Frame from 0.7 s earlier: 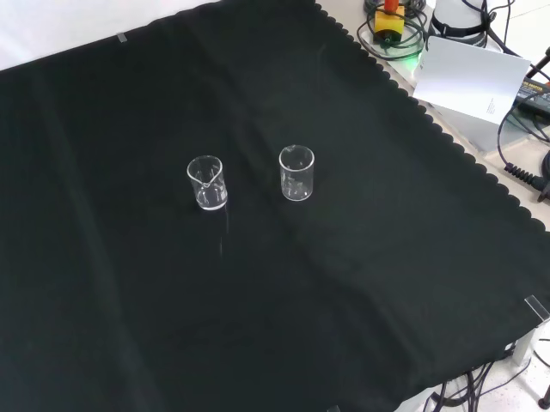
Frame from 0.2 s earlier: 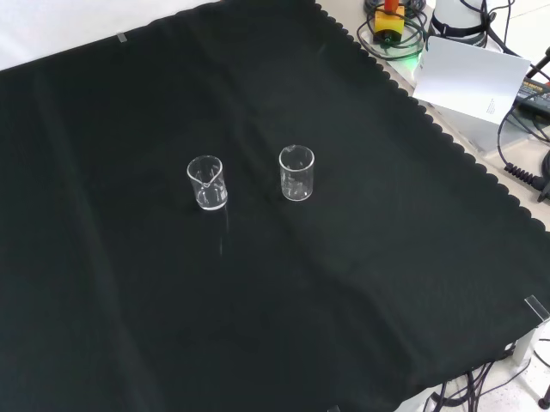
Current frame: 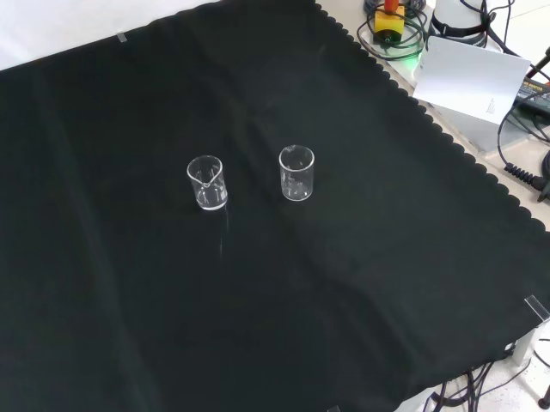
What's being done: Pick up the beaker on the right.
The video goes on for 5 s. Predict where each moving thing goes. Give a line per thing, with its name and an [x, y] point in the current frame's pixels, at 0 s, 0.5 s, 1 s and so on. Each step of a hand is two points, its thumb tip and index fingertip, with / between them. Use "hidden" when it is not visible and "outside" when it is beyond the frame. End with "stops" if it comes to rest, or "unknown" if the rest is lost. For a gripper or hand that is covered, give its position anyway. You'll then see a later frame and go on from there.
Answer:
white five-fingered robot hand: outside outside outside [243, 39]/[180, 20] [223, 100]/[158, 90] [223, 126]/[158, 120] [225, 140]/[159, 138] [229, 151]/[165, 151] [234, 163]/[171, 165] [237, 171]/[173, 174] [234, 177]/[173, 179]

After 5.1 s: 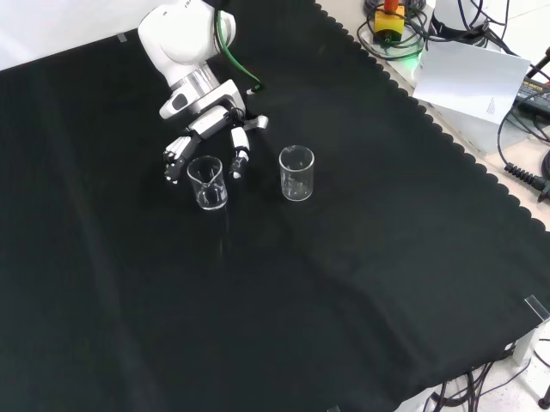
clear glass beaker: [207, 183] [207, 183] [207, 183] [211, 185] [204, 183] [202, 183] [203, 185] [203, 185] [206, 185] [208, 169] [216, 135]
white five-fingered robot hand: [234, 178]/[173, 180] [232, 179]/[174, 183] [230, 180]/[172, 186] [236, 182]/[178, 188] [225, 179]/[169, 183] [224, 178]/[175, 182] [224, 179]/[177, 183] [228, 185]/[173, 191] [230, 186]/[184, 194] [233, 173]/[188, 178] [241, 143]/[192, 143]

